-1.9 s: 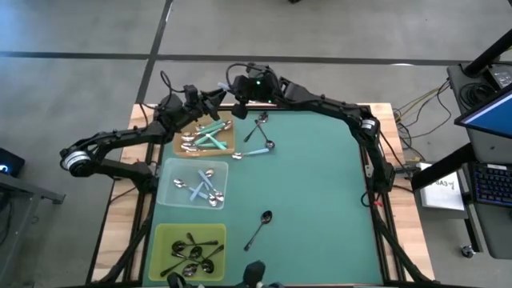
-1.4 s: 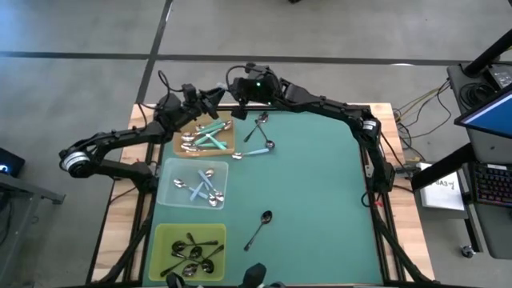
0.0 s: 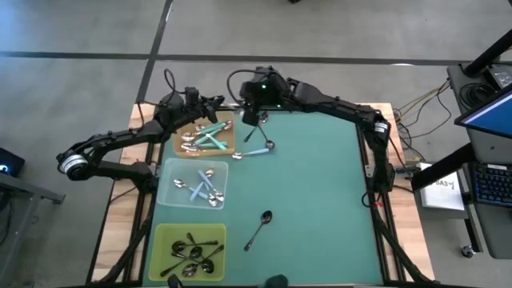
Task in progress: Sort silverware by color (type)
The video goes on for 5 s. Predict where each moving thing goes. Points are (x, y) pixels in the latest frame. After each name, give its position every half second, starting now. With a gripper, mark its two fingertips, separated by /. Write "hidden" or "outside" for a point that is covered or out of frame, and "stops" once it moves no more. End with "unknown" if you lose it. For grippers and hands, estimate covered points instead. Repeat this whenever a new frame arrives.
blue-handled spoon: (229, 106) (211, 141) (190, 169) (194, 174) (198, 182) (204, 181) stops
blue-handled spoon: (250, 153) (250, 153) (250, 153) (250, 153) (250, 153) (250, 153) (250, 153) (251, 153) (248, 150) (235, 136) (225, 126)
robot's left gripper: (223, 97)/(224, 97) (205, 128)/(206, 129) (184, 153)/(185, 154) (188, 159)/(188, 159) (191, 166)/(192, 167) (191, 160)/(192, 163) (179, 142)/(180, 146) (164, 123)/(164, 130) (181, 131)/(183, 136) (197, 139)/(197, 145) (199, 128)/(199, 133)
robot's right gripper: (237, 98)/(240, 90) (265, 114)/(267, 108) (263, 138)/(265, 134) (258, 148)/(259, 144) (257, 154)/(257, 150) (252, 156)/(252, 152) (251, 154)/(251, 150) (252, 157)/(253, 154) (252, 155)/(252, 154) (237, 135)/(237, 135) (223, 125)/(223, 124)

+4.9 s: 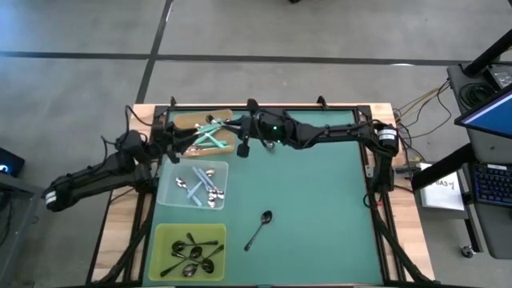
blue-handled spoon: (225, 126) (224, 126) (224, 126) (223, 126) (221, 125) (208, 141) (190, 162) (192, 165) (198, 175) (199, 179) (199, 180)
black spoon: (265, 134) (265, 134) (265, 134) (265, 134) (265, 134) (265, 134) (265, 134) (265, 134) (265, 134) (265, 134) (269, 144)
robot's left gripper: (198, 130)/(199, 136) (209, 123)/(210, 128) (217, 119)/(218, 124) (220, 119)/(221, 123) (220, 120)/(220, 120) (217, 136)/(217, 136) (192, 173)/(192, 173) (183, 179)/(183, 180) (194, 181)/(194, 186) (198, 177)/(198, 183) (199, 177)/(198, 183)
robot's right gripper: (223, 124)/(223, 123) (223, 124)/(223, 123) (222, 125)/(223, 124) (221, 126)/(221, 125) (221, 126)/(222, 125) (240, 132)/(242, 124) (259, 138)/(262, 133) (261, 142)/(265, 136) (265, 138)/(270, 134) (265, 134)/(269, 131) (272, 140)/(272, 140)

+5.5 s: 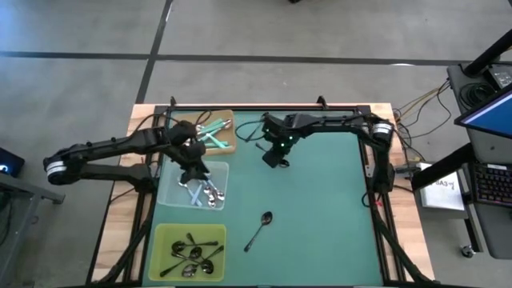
black spoon: (273, 156) (260, 139) (241, 122) (239, 124) (238, 127) (238, 130) (233, 143) (221, 176) (210, 208) (190, 237) (192, 253)
robot's left gripper: (208, 174)/(207, 179) (226, 145)/(226, 149) (223, 118)/(224, 123) (222, 111)/(224, 117) (224, 115)/(226, 121) (225, 115)/(226, 120) (226, 119)/(226, 119) (231, 144)/(231, 144) (221, 199)/(221, 199) (199, 235)/(199, 235) (203, 250)/(203, 252)
robot's right gripper: (275, 157)/(275, 157) (267, 146)/(267, 146) (241, 126)/(241, 126) (239, 125)/(239, 125) (239, 126)/(239, 126) (237, 130)/(237, 130) (237, 131)/(237, 130) (247, 136)/(249, 130) (261, 149)/(263, 145) (267, 194)/(267, 191) (273, 222)/(270, 217)

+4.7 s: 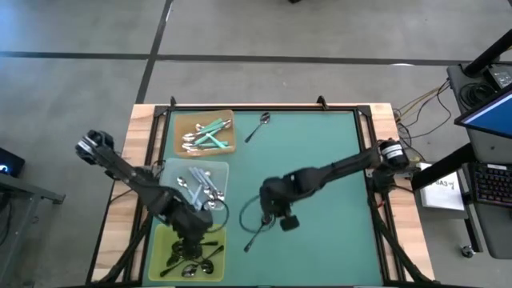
black spoon: (182, 248) (198, 256) (202, 257) stops
black spoon: (258, 230) (258, 230) (259, 230) (260, 230) (261, 230) (265, 216) (266, 186) (265, 164) (262, 139) (264, 120) (250, 117)
robot's left gripper: (198, 244)/(198, 244) (210, 249)/(210, 253) (226, 229)/(228, 234) (220, 229)/(221, 234) (215, 220)/(216, 225) (211, 214)/(213, 219) (232, 205)/(235, 208) (229, 181)/(232, 184) (247, 166)/(250, 169) (237, 134)/(239, 136) (236, 118)/(238, 120)
robot's right gripper: (271, 211)/(270, 207) (269, 223)/(266, 217) (261, 226)/(258, 220) (261, 230)/(258, 225) (262, 229)/(262, 228) (271, 223)/(271, 223) (271, 187)/(271, 187) (272, 165)/(272, 165) (268, 143)/(268, 143) (272, 122)/(272, 122) (254, 121)/(254, 121)

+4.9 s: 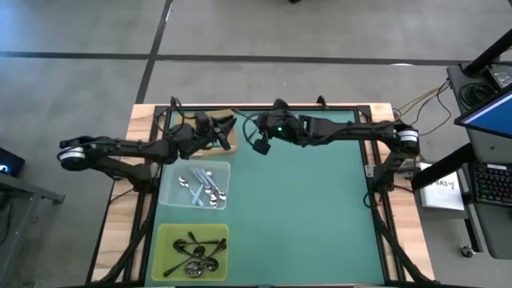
black spoon: (251, 118) (246, 113) (243, 119) (244, 115) (243, 115) (235, 119) (224, 146) (203, 194) (182, 239) (185, 247) (188, 251)
robot's left gripper: (234, 116)/(236, 118) (237, 118)/(239, 121) (234, 107)/(238, 113) (234, 107)/(238, 111) (235, 108)/(235, 108) (235, 106)/(235, 106) (226, 134)/(226, 134) (214, 192)/(214, 192) (189, 221)/(189, 221) (192, 235)/(194, 239) (207, 179)/(211, 184)
robot's right gripper: (255, 122)/(255, 121) (250, 116)/(250, 116) (247, 122)/(247, 122) (248, 117)/(248, 117) (248, 115)/(248, 115) (248, 115)/(250, 111) (272, 131)/(275, 127) (286, 149)/(288, 146) (277, 156)/(278, 153) (274, 152)/(274, 149) (260, 142)/(259, 138)

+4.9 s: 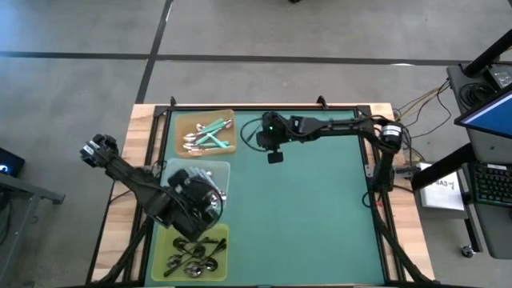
black spoon: (259, 126) (259, 126) (259, 126) (259, 126) (259, 126) (259, 126) (260, 126) (273, 130) stops
robot's left gripper: (209, 190)/(213, 195) (191, 156)/(196, 160) (180, 150)/(185, 154) (176, 145)/(181, 148) (175, 141)/(180, 145) (175, 141)/(180, 144) (176, 139)/(180, 142) (177, 137)/(182, 140) (180, 138)/(185, 141) (182, 135)/(187, 137) (179, 127)/(185, 129)
robot's right gripper: (261, 142)/(260, 139) (256, 131)/(256, 128) (257, 132)/(256, 129) (258, 131)/(257, 128) (258, 127)/(257, 124) (258, 130)/(256, 127) (260, 130)/(260, 129) (272, 133)/(272, 133) stops

